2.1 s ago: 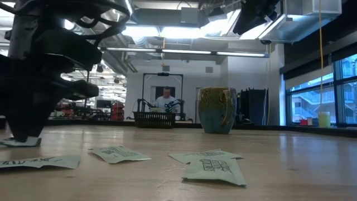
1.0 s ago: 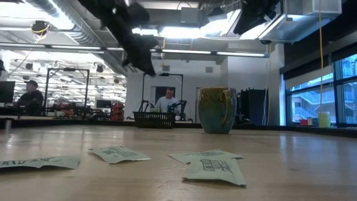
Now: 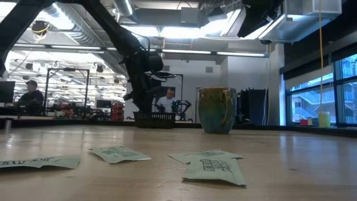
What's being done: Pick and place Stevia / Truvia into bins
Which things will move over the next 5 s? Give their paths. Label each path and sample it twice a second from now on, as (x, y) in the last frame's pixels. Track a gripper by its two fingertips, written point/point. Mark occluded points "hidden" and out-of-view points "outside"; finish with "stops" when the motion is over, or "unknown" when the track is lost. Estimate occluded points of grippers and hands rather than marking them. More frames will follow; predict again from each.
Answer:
pale green sweetener packet: hidden hidden hidden hidden hidden hidden hidden hidden (152, 69) (156, 82) (158, 101)
robot's left gripper: (148, 116)/(149, 116) (152, 98)/(156, 97) (146, 43)/(144, 38) (85, 34)/(77, 29) (23, 68)/(4, 63) outside outside outside (117, 76)/(117, 76) (152, 83)/(152, 83) (155, 107)/(155, 107)

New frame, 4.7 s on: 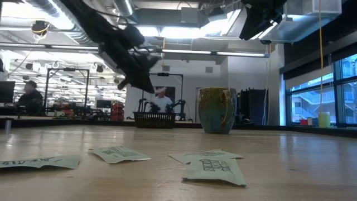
pale green sweetener packet: (158, 91) (158, 108) hidden hidden hidden hidden hidden hidden hidden hidden hidden
pale green sweetener packet: (119, 154) (119, 154) (119, 154) (119, 154) (119, 154) (120, 155) (122, 156) (125, 157) (128, 153) (132, 146) (156, 87)
robot's left gripper: (153, 92)/(153, 92) (156, 110)/(156, 110) (154, 102)/(157, 101) (165, 46)/(164, 43) (144, 54)/(138, 50) (117, 98)/(102, 95) (117, 132)/(102, 132) (113, 149)/(102, 149) (117, 153)/(111, 153) (120, 141)/(120, 141) (149, 86)/(149, 86)
robot's right gripper: (241, 39)/(245, 40) (243, 41)/(247, 42) (242, 41)/(247, 42) (242, 41)/(247, 42) (240, 39)/(246, 41) (239, 38)/(245, 41) (237, 45)/(243, 46) (237, 50)/(243, 51) stops

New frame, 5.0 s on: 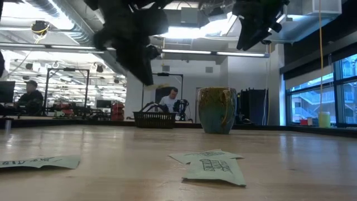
pale green sweetener packet: (156, 87) (158, 84) (154, 105) hidden hidden hidden hidden hidden hidden hidden hidden
pale green sweetener packet: (35, 162) (35, 162) (35, 162) (35, 162) (35, 162) (35, 162) (34, 163) (33, 163) (45, 161) (35, 157) (128, 71)
robot's left gripper: (149, 86)/(149, 86) (152, 84)/(152, 84) (150, 107)/(150, 107) (147, 109)/(148, 109) (164, 67)/(164, 65) (143, 31)/(134, 25) (112, 56)/(99, 49) (66, 147)/(49, 148) (74, 152)/(68, 153) (67, 138)/(67, 138) (141, 56)/(141, 56)
robot's right gripper: (238, 50)/(244, 51) (238, 45)/(244, 48) (235, 38)/(241, 42) (235, 38)/(241, 42) (235, 38)/(240, 42) (235, 38)/(240, 42) (236, 38)/(240, 42) (236, 39)/(240, 42) (237, 39)/(241, 42) (239, 41)/(243, 44) (239, 41)/(243, 44)

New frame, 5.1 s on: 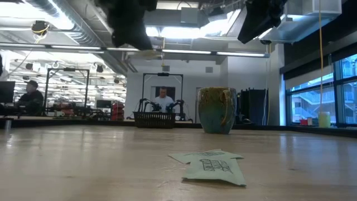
pale green sweetener packet: (147, 54) (151, 82) (154, 104) hidden hidden hidden hidden hidden hidden hidden hidden
robot's left gripper: (149, 53)/(149, 53) (151, 77)/(151, 77) (150, 105)/(150, 105) (148, 109)/(149, 109) (168, 63)/(167, 60) (141, 25)/(133, 18) (16, 54)/outside outside outside outside (4, 69)/(4, 69)

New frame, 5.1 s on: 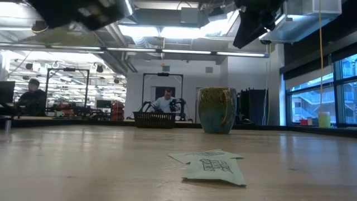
pale green sweetener packet: (57, 39) (142, 59) (161, 90) hidden hidden hidden hidden hidden hidden hidden hidden
pale green sweetener packet: (204, 156) (204, 156) (204, 156) (204, 156) (204, 156) (204, 156) (204, 156) (204, 156) (196, 156) (189, 156) (187, 137)
robot's left gripper: (57, 43)/(57, 43) (155, 54)/(155, 54) (161, 86)/(161, 86) (154, 112)/(155, 112) (160, 81)/(162, 80) (147, 45)/(146, 41) (159, 36)/(158, 31) (157, 46)/(157, 42) stops
robot's right gripper: (235, 47)/(239, 49) (238, 46)/(242, 48) (235, 44)/(240, 47) (234, 46)/(240, 48) (234, 44)/(238, 47) (226, 12)/(222, 22) (230, 65)/(217, 72) (222, 131)/(212, 130) (221, 158)/(215, 155) (221, 182)/(215, 178) (216, 175)/(216, 175)

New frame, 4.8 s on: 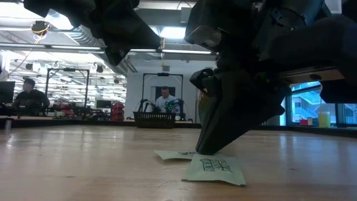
pale green sweetener packet: (188, 155) (184, 110) (181, 64) (174, 53) (162, 93) (159, 108) hidden hidden hidden hidden hidden
pale green sweetener packet: (214, 170) (217, 169) (220, 168) stops
robot's left gripper: (158, 45)/(158, 42) (157, 41)/(157, 38) (132, 0)/outside (131, 10)/(130, 8) (131, 28)/(131, 26) (131, 30)/(131, 28) (131, 30)/(131, 28) (131, 29)/(131, 27) (129, 26)/(129, 24) stops
robot's right gripper: (217, 180)/(217, 179) (214, 114)/(214, 114) (191, 35)/(191, 35) (176, 48)/(176, 48) (163, 90)/(163, 90) (162, 108)/(162, 108) (164, 105)/(166, 105) (166, 33)/(166, 36) outside (195, 4)/(187, 14) (239, 106)/(229, 108)

